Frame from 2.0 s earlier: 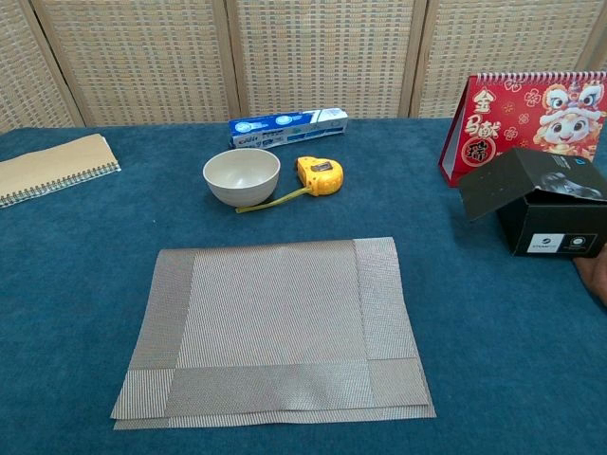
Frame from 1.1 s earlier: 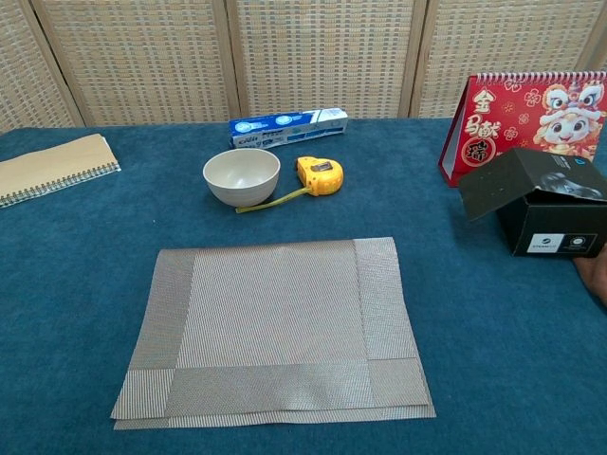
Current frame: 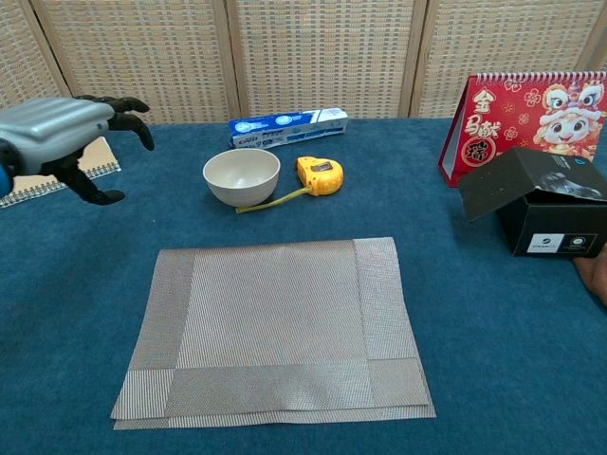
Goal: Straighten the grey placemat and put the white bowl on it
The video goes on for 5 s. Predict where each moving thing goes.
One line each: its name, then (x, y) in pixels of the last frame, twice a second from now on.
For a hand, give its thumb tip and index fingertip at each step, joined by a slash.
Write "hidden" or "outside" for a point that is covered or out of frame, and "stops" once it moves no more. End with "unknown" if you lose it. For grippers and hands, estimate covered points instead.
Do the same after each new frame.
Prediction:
white bowl: (242, 176) (242, 176) (242, 176) (223, 176) (136, 157) (56, 167) (40, 196) (33, 203) stops
left robot hand: (121, 195)/(151, 147) (196, 206)/(215, 176) (226, 220)/(239, 187) (194, 194)/(204, 172) (105, 169)/(115, 142) (24, 178)/(32, 152) (11, 211)/(19, 185) (4, 206)/(33, 137) (2, 227)/(38, 163) (42, 330)/(86, 261) (77, 398)/(138, 311)

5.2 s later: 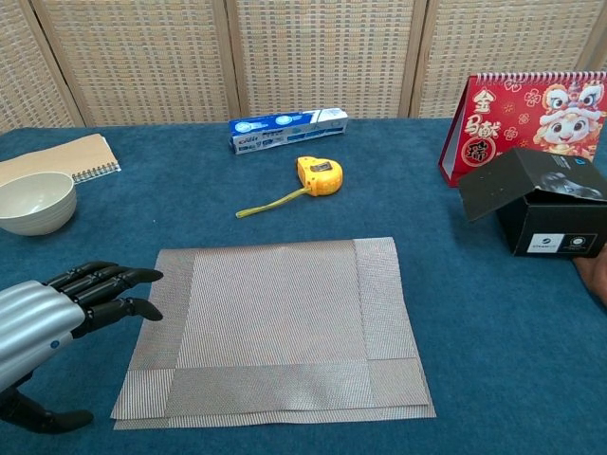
grey woven placemat: (275, 337) (275, 337) (278, 334) (280, 331) (280, 331) (276, 337) (273, 337) (270, 307) (254, 270) (242, 266) (239, 278)
left robot hand: (90, 416)/(159, 318) (111, 411)/(167, 324) (126, 403)/(176, 328) (139, 391)/(183, 326) (148, 378)/(182, 333) (145, 363)/(167, 339) (136, 320)/(156, 296) (145, 215)/(151, 183) (147, 158)/(152, 121) (140, 162)/(148, 108) (126, 181)/(131, 100)

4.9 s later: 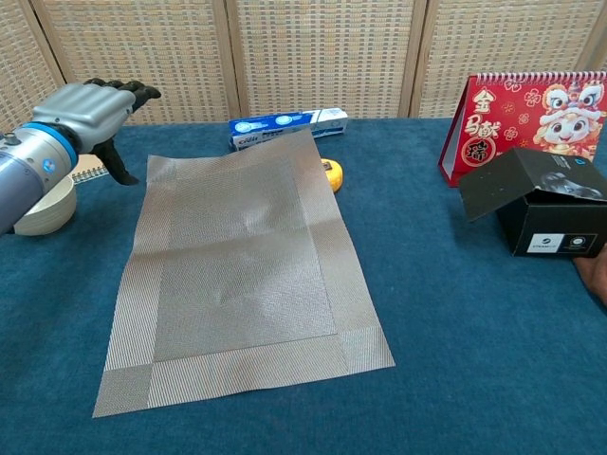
right robot hand: outside outside outside (605, 379)/(544, 245) (495, 400)/(424, 283) (437, 391)/(380, 290) (402, 382)/(355, 289) (384, 377)/(342, 295) (356, 365)/(324, 299) (345, 361)/(324, 311) (343, 349)/(340, 326)

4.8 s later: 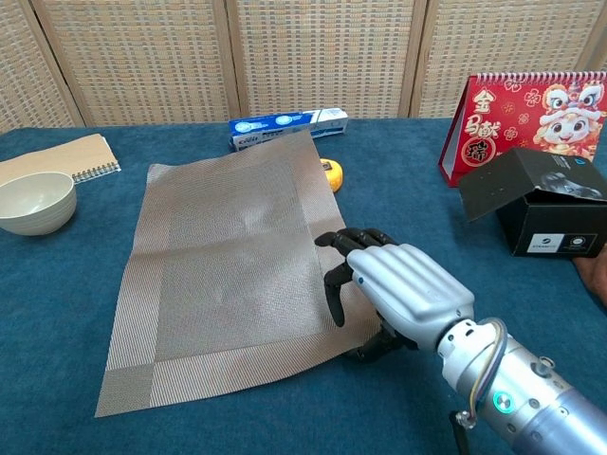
grey woven placemat: (239, 276) (239, 276) (243, 275) (289, 271) (388, 248) (421, 235) (417, 245) stops
left robot hand: outside outside outside outside outside outside outside outside (0, 241)/(48, 137) (128, 260)/(159, 206) (177, 271)/(208, 215)
right robot hand: (345, 353)/(340, 324) (339, 344)/(340, 329) (347, 333)/(348, 318) (436, 271)/(437, 258) (530, 176)/(528, 163) (565, 137)/(548, 120) (599, 140)/(595, 95) outside outside outside outside

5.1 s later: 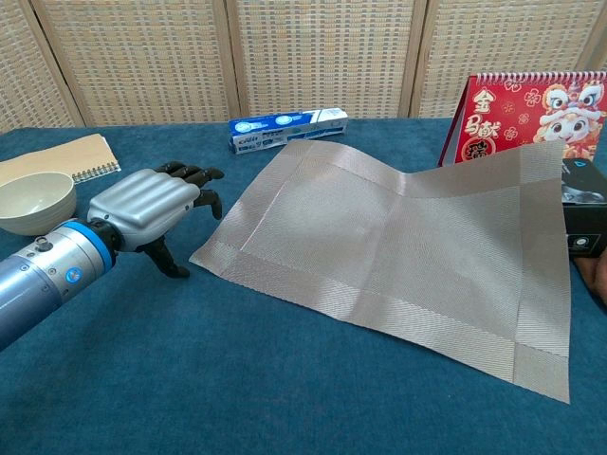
grey woven placemat: (415, 248) (416, 248) (414, 249) (404, 254) (371, 278) (327, 302) (310, 314) (293, 326) stops
left robot hand: (187, 273)/(218, 217) (205, 261)/(227, 225) (213, 244)/(227, 233) (204, 241)/(211, 236) (164, 279)/(172, 274) (114, 322)/(123, 317) (91, 347)/(102, 343) (53, 379)/(121, 286) (0, 299)/(46, 209) outside (0, 242)/(6, 202)

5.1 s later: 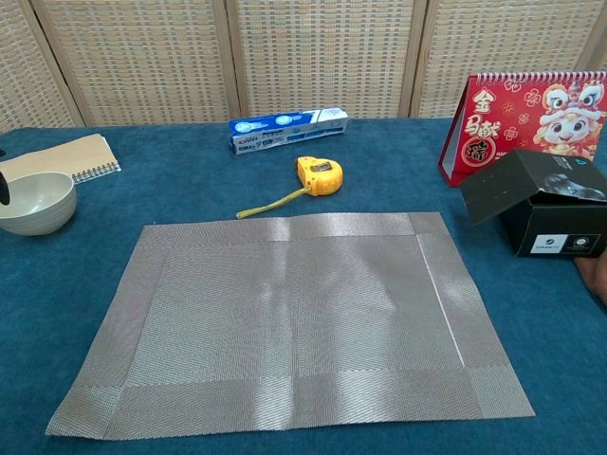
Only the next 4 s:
white bowl: (33, 203) (33, 203) (47, 199) (75, 192) (137, 206) (244, 249) (295, 246) (303, 253) (286, 262)
left robot hand: (0, 242)/(6, 202) (11, 232)/(15, 215) (16, 217)/(22, 202) (38, 188)/(47, 178) (105, 175)/(119, 176) (212, 201)/(226, 213) (267, 200)/(280, 211) (267, 280)/(299, 228) (198, 275)/(236, 206)

